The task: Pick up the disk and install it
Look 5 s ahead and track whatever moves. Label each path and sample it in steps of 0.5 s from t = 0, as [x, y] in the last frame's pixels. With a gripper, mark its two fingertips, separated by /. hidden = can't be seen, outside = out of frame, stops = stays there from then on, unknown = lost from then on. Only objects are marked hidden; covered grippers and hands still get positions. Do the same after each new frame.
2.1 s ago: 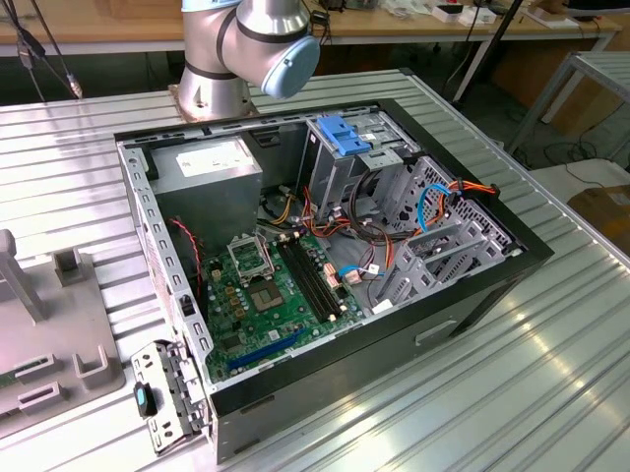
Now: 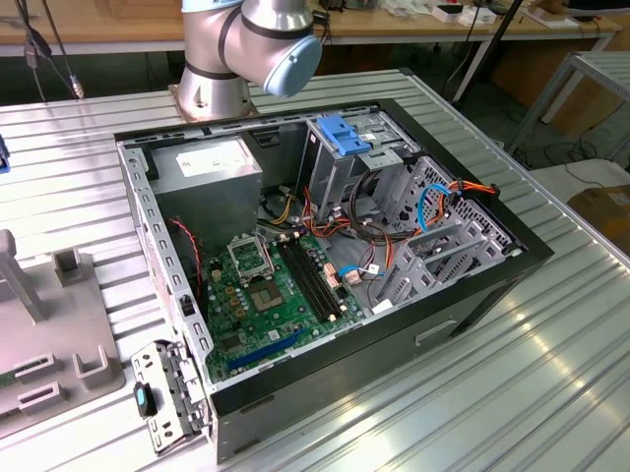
hard disk in blue caddy: [3, 155] [6, 144] [10, 132] [12, 127] [12, 126] [12, 126] [17, 114] [24, 97] [36, 88] [49, 83] [63, 79]
gripper: outside outside outside outside outside outside outside outside outside outside [8, 23]/[12, 40]

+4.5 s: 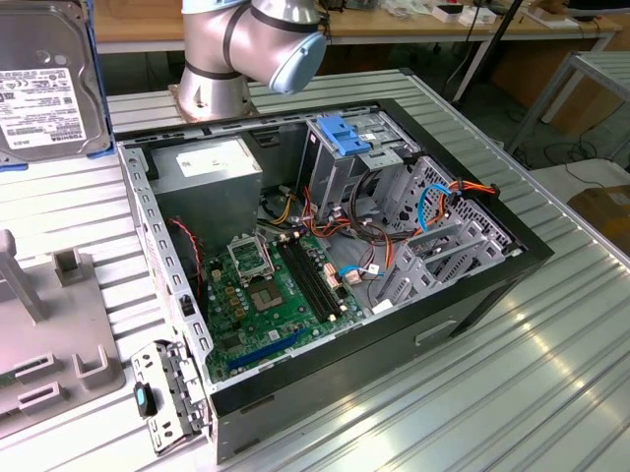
hard disk in blue caddy: [49, 83] [63, 79] [75, 77] [77, 76] [78, 76] [80, 76] [83, 75] [95, 74] [118, 73] [148, 71] [157, 70]
gripper: outside [8, 23]/[12, 40] [30, 22]/[35, 38] [32, 22]/[37, 38] [35, 22]/[40, 38] [37, 22]/[42, 38] [37, 22]/[43, 38] [44, 22]/[50, 38] [73, 21]/[80, 36] [113, 20]/[121, 34] [121, 19]/[129, 34]

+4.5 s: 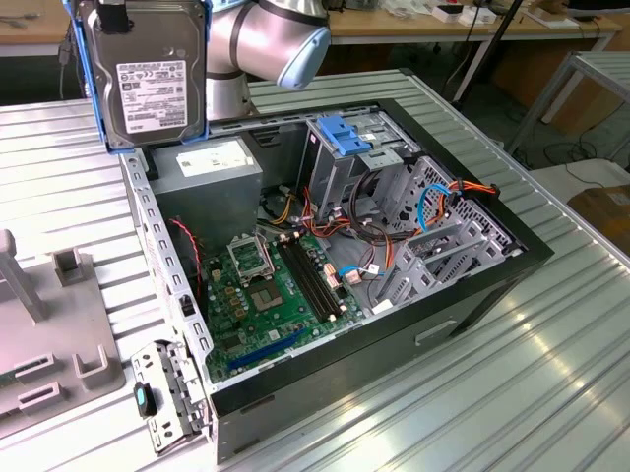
hard disk in blue caddy: [148, 71] [157, 70] [166, 70] [176, 69] [185, 69] [185, 69] [187, 69] [197, 68] [211, 67] stops
gripper: [113, 20]/[121, 34] [121, 19]/[129, 34] [130, 19]/[139, 34] [152, 18]/[161, 33] [157, 18]/[167, 33] [158, 18]/[167, 33] [159, 18]/[168, 32] [171, 18]/[180, 32] [185, 17]/[195, 31] stops

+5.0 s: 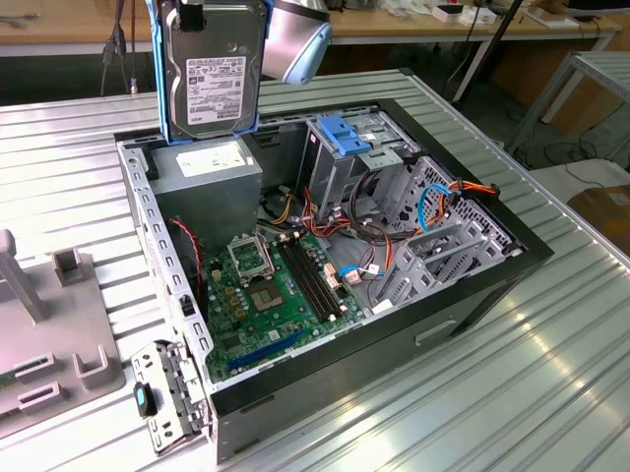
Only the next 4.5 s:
hard disk in blue caddy: [211, 67] [224, 66] [237, 65] [255, 64] [257, 66] [266, 79] [275, 92] [281, 101] [286, 107] [290, 112]
gripper: [186, 17]/[195, 31] [186, 17]/[196, 31] [212, 17]/[223, 30] [234, 16]/[245, 29] [236, 20]/[247, 33] [241, 27]/[253, 40] [253, 44]/[266, 59] [261, 56]/[274, 71] [263, 58]/[276, 74] [271, 68]/[285, 85]

